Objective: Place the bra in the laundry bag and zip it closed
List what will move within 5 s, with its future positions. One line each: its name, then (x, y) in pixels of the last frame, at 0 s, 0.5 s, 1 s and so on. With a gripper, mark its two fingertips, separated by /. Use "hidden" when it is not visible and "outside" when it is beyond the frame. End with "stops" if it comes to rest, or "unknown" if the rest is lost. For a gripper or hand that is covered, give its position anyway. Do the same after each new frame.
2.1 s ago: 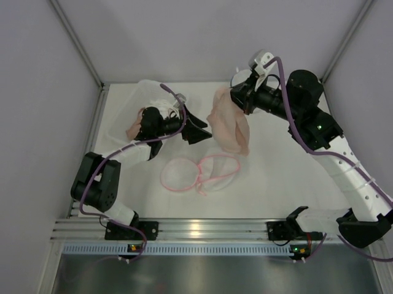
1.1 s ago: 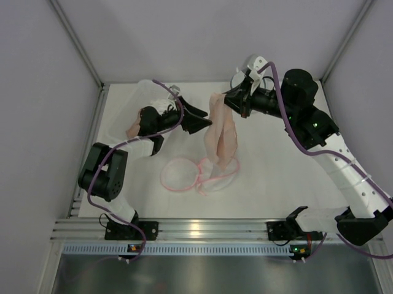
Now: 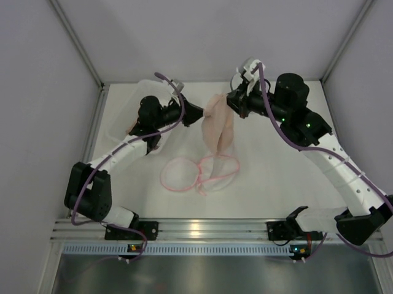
peach bra: (219, 125) (193, 109) (180, 111) (166, 131) (165, 130) (166, 121) (169, 120) (170, 123) (174, 124) (179, 123) (182, 122)
robot's left gripper: (208, 111)/(208, 111) (178, 89)/(178, 89) (170, 90)/(170, 90) (165, 110)/(165, 110) (162, 106)/(162, 106) (159, 96)/(159, 96) (161, 93)/(161, 93) (163, 92)/(163, 92) (155, 103)/(157, 103) (131, 101)/(153, 98) (155, 116)/(171, 117)
robot's right gripper: (221, 97)/(221, 97) (226, 109)/(237, 103) (215, 113)/(229, 102) (171, 121)/(185, 104) (190, 111)/(201, 104) (180, 125)/(184, 112) (177, 129)/(182, 114) (170, 126)/(172, 120) (175, 128)/(175, 128) (182, 113)/(182, 113) (186, 120)/(186, 120)

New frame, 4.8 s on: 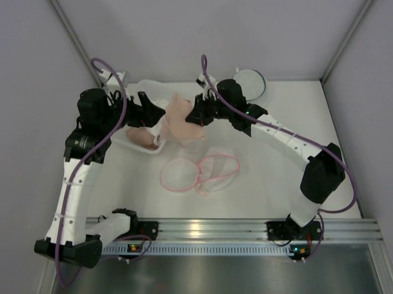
peach bra: (182, 122) (185, 123) (191, 121) (192, 122) (192, 122) (194, 120) (200, 119) (201, 123) (200, 122) (198, 112) (186, 102)
robot's left gripper: (146, 109)/(164, 111) (166, 118)/(175, 119) (179, 119)/(179, 119) (182, 118)/(182, 118) (179, 111)/(182, 118) (150, 86)/(168, 87) (168, 90)/(182, 89) (184, 99)/(195, 94) (198, 97)/(204, 94) (200, 88)/(200, 88) (179, 74)/(179, 74)
robot's right gripper: (186, 119)/(186, 119) (184, 119)/(184, 119) (191, 119)/(191, 119) (198, 123)/(198, 123) (193, 120)/(193, 120) (190, 110)/(190, 110) (194, 124)/(194, 124) (195, 126)/(195, 126) (195, 128)/(195, 128) (196, 138)/(199, 127) (207, 117)/(219, 108)

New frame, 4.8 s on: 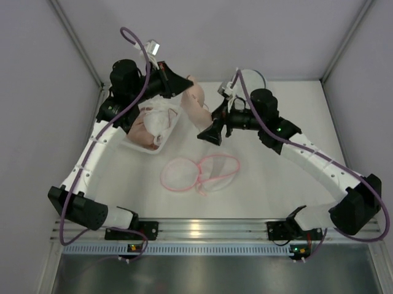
peach bra: (196, 106) (170, 96) (166, 97) (164, 95) (162, 96) (156, 107) (155, 103) (158, 108) (161, 119) (171, 124) (175, 124)
robot's left gripper: (192, 81)/(192, 81) (167, 68)/(167, 68) (162, 71)/(162, 71) (162, 74)/(162, 74) (159, 76)/(159, 76) (148, 77)/(148, 77) (155, 83)/(155, 83) (155, 82)/(155, 82) (149, 88)/(162, 87) (144, 92)/(164, 96) (166, 96)/(180, 95)
robot's right gripper: (198, 135)/(206, 118) (210, 109)/(224, 104) (181, 109)/(199, 100) (167, 102)/(186, 92) (175, 93)/(181, 90) (161, 112)/(174, 94) (153, 101)/(168, 82) (162, 93)/(165, 90) (168, 92)/(169, 91) (179, 101)/(180, 100) (184, 100)/(185, 99)

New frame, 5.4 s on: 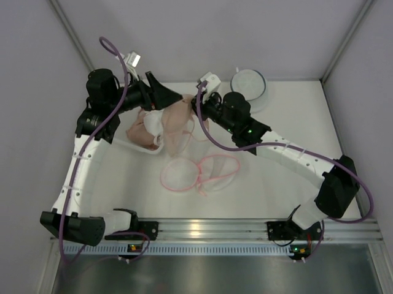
peach bra: (177, 123) (176, 123) (177, 119) (177, 113) (175, 115) (183, 128) (187, 139) (198, 146) (208, 148) (212, 166) (215, 172)
pink-trimmed mesh laundry bag: (202, 172) (202, 172) (202, 172) (202, 172) (202, 172) (202, 172) (202, 172) (205, 172) (207, 171) (214, 171) (218, 169)
robot's left gripper: (170, 96)/(182, 96) (176, 99)/(180, 98) (183, 93)/(183, 93) (178, 85)/(178, 85) (175, 89)/(175, 89) (182, 102)/(182, 102) (188, 115)/(188, 115) (195, 118)/(195, 118) (212, 122)/(212, 122) (221, 149)/(221, 149) (229, 157)/(229, 157)
robot's right gripper: (188, 99)/(189, 98) (189, 99)/(190, 98) (185, 114)/(195, 103) (199, 122)/(212, 109) (220, 138)/(236, 132) (231, 158)/(244, 156) (238, 160)/(238, 160) (235, 154)/(235, 154) stops

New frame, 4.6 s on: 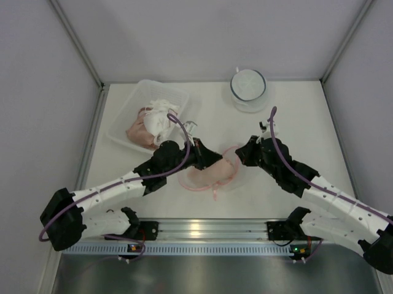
peach bra: (213, 172) (216, 171) (220, 171) (223, 169) (223, 169) (223, 169) (225, 142) (214, 151) (211, 149) (208, 163) (208, 161)
pink-trimmed mesh laundry bag: (216, 170) (219, 168) (225, 168) (224, 170) (224, 170) (224, 170) (207, 132) (211, 144) (200, 133) (203, 149) (206, 150)
robot's left gripper: (222, 156)/(222, 156) (233, 152)/(233, 152) (230, 156)/(246, 161) (186, 144)/(206, 144) (177, 166)/(194, 162) (195, 167)/(195, 167) (171, 113)/(171, 113) (177, 126)/(177, 126) (169, 109)/(169, 109) (177, 124)/(177, 124) (185, 122)/(185, 122)
robot's right gripper: (237, 150)/(237, 150) (235, 152)/(235, 152) (242, 151)/(242, 151) (241, 152)/(241, 152) (240, 152)/(240, 152) (241, 152)/(241, 152) (239, 147)/(239, 147) (234, 133)/(234, 133) (232, 148)/(232, 148) (224, 150)/(224, 150) (219, 148)/(219, 148)

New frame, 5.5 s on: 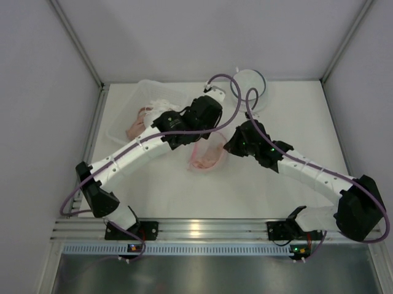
peach bra: (208, 159) (211, 158) (213, 160) (215, 161) (225, 167) (231, 171) (231, 171) (221, 170) (218, 168) (212, 167) (212, 168)
pink-trimmed mesh laundry bag: (209, 150) (195, 157) (199, 157) (201, 159) (211, 163) (217, 163) (218, 160) (216, 154) (221, 153) (217, 152) (217, 157)
robot's left gripper: (195, 122)/(206, 127) (162, 129)/(184, 130) (154, 159)/(173, 152) (157, 170)/(174, 162) (167, 175)/(181, 166) (181, 172)/(193, 164) (186, 164)/(186, 164) (184, 133)/(184, 133) (193, 127)/(193, 127) (199, 125)/(199, 125) (211, 131)/(211, 131)
robot's right gripper: (225, 146)/(225, 146) (228, 147)/(228, 147) (233, 154)/(233, 154) (233, 156)/(233, 156) (247, 167)/(247, 167) (251, 172)/(251, 172) (252, 170)/(252, 170) (242, 146)/(253, 148) (241, 129)/(255, 133) (234, 108)/(242, 121) (226, 110)/(231, 129)

